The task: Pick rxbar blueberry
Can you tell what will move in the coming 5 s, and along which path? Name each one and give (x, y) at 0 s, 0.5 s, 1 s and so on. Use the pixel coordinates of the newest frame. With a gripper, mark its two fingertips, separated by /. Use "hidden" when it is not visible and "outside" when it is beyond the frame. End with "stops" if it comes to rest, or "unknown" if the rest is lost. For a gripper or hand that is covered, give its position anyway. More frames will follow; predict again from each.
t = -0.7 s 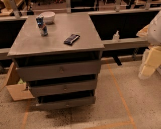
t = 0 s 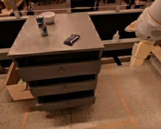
robot gripper: (125, 30)/(132, 67) (109, 24)/(125, 58) (100, 22)/(122, 53) (95, 23)/(121, 49) (89, 23)/(119, 46) (83, 24)/(112, 44) (76, 26)/(105, 42) (71, 27)/(99, 40) (68, 30)/(94, 40) (67, 32)/(92, 40) (65, 33)/(89, 40)

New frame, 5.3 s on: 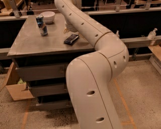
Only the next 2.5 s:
dark blue snack bar: (72, 40) (71, 40) (72, 40) (74, 40) (77, 38) (78, 36)
robot gripper: (64, 33)/(86, 40) (66, 36)/(84, 42) (69, 37)/(82, 41) (72, 36)/(81, 40) (75, 33)/(83, 39) (77, 31)/(85, 39)

